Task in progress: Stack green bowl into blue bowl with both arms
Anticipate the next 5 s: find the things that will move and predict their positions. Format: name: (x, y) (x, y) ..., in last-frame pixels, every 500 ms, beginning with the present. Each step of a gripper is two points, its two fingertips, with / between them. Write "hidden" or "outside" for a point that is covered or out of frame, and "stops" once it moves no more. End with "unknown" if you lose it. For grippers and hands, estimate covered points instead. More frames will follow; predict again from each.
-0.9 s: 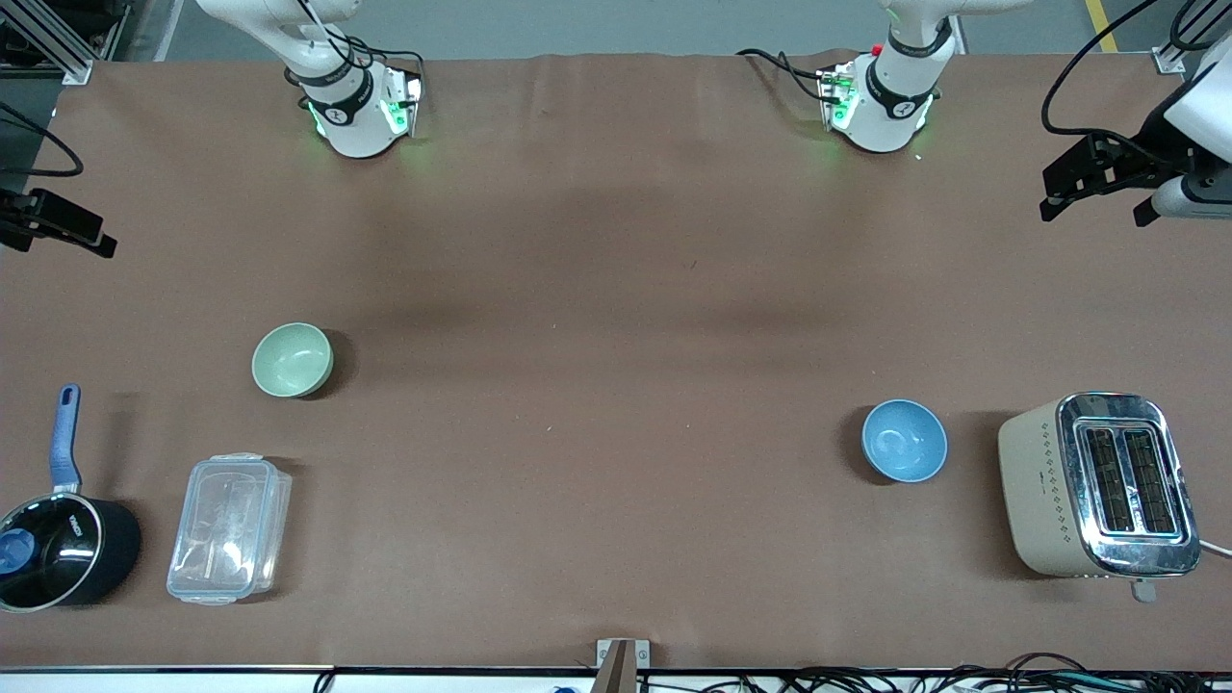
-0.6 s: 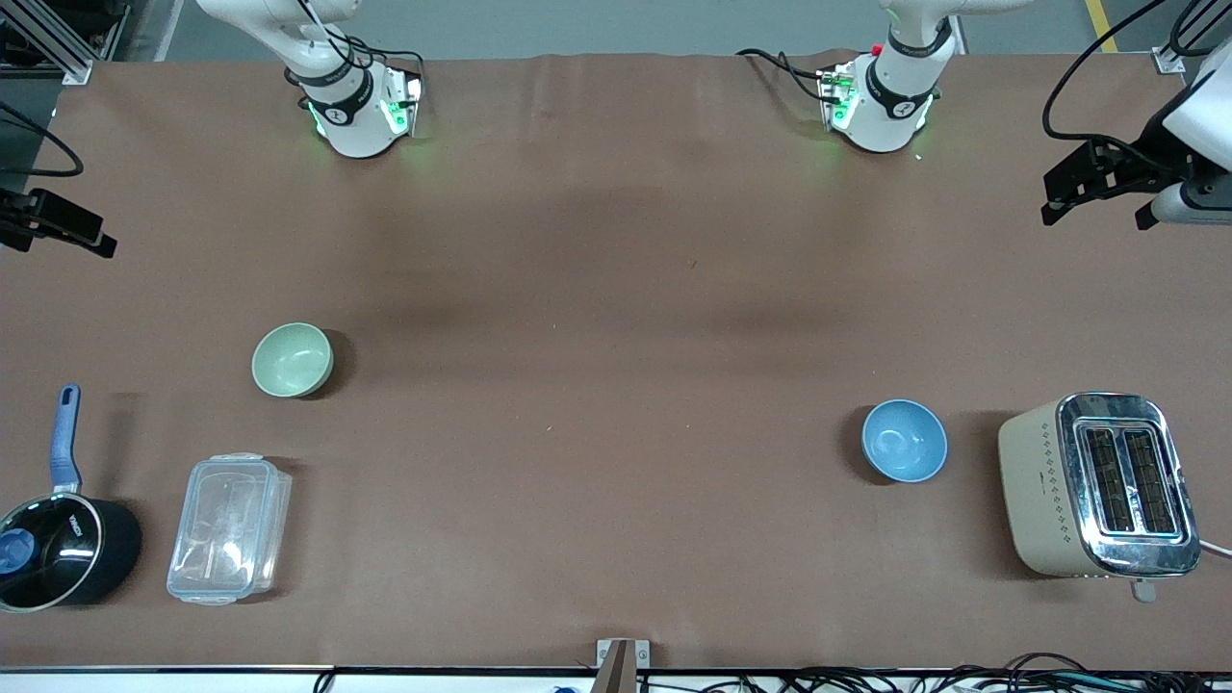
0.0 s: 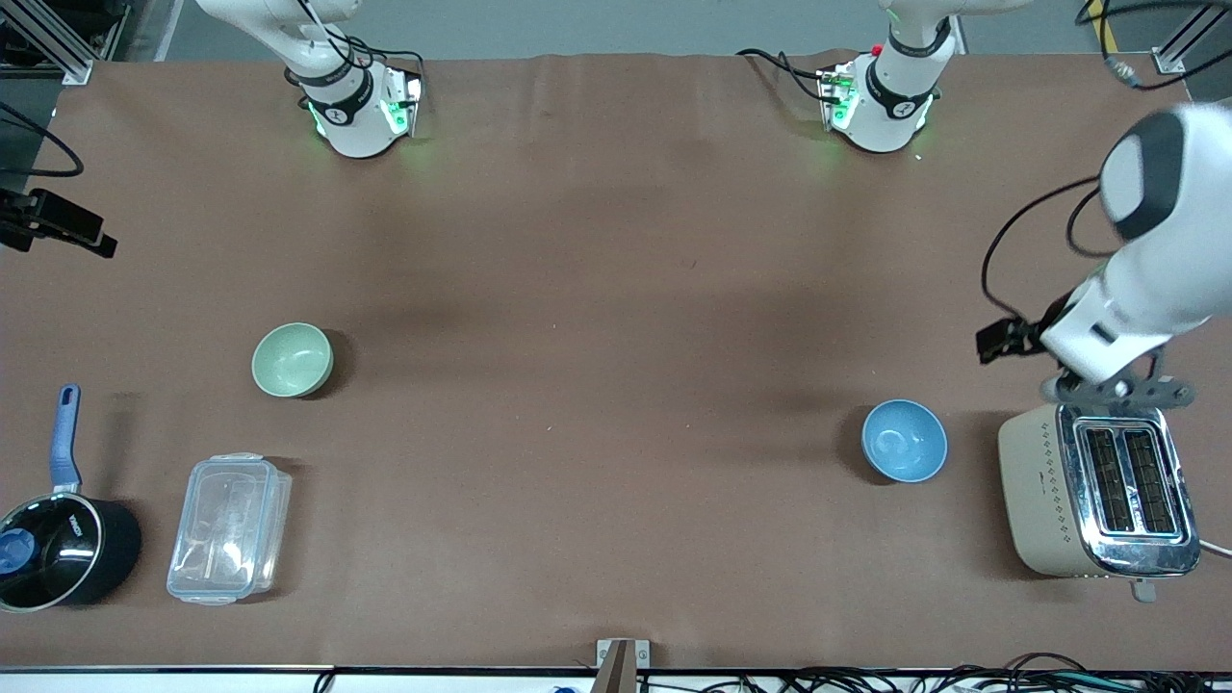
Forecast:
green bowl: (293, 360) (293, 360) (293, 360) (293, 360) (293, 360) (293, 360) (292, 358) (299, 342) (393, 323) (484, 307) (528, 317)
blue bowl: (903, 441) (903, 441) (903, 441) (854, 435) (695, 378) (608, 342) (585, 331) stops
robot's left gripper: (985, 359)/(1056, 362) (937, 423)/(992, 424) (920, 435)/(950, 435) (914, 439)/(917, 439) (729, 379)/(731, 379) (616, 327)/(619, 326) (637, 378)/(676, 368) (827, 378)/(893, 354) (966, 317)/(1046, 304) (1041, 237)/(1123, 234) (1025, 223)/(1105, 222)
robot's right gripper: (34, 244)/(111, 250) (33, 270)/(108, 271) (44, 279)/(117, 280) (128, 338)/(189, 339) (212, 360)/(263, 361) (233, 364)/(281, 366) (258, 364)/(270, 365) (252, 343)/(255, 343) (316, 314)/(319, 315) (456, 298)/(459, 299) (514, 322)/(516, 323)

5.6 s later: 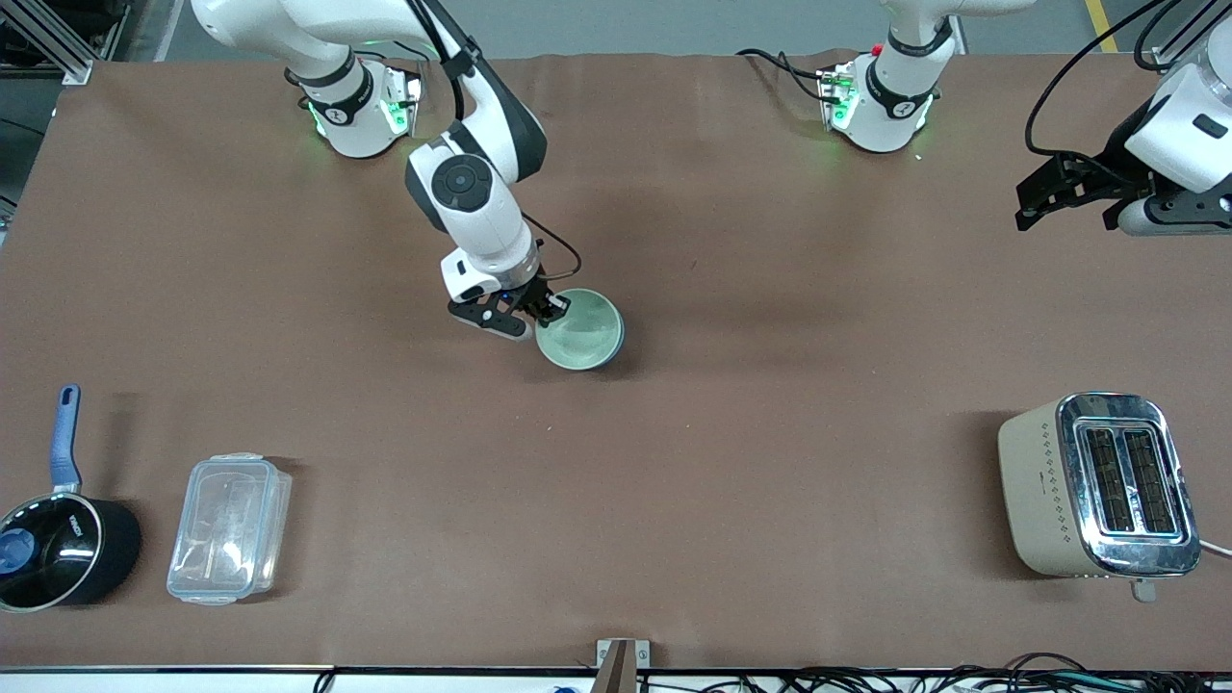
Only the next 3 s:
robot's right gripper: (543, 321)/(546, 322) (553, 315)/(555, 315) (554, 314)/(556, 315) (530, 321)/(556, 331) (361, 306)/(416, 324) (98, 262)/(166, 274) (9, 202)/(90, 214)

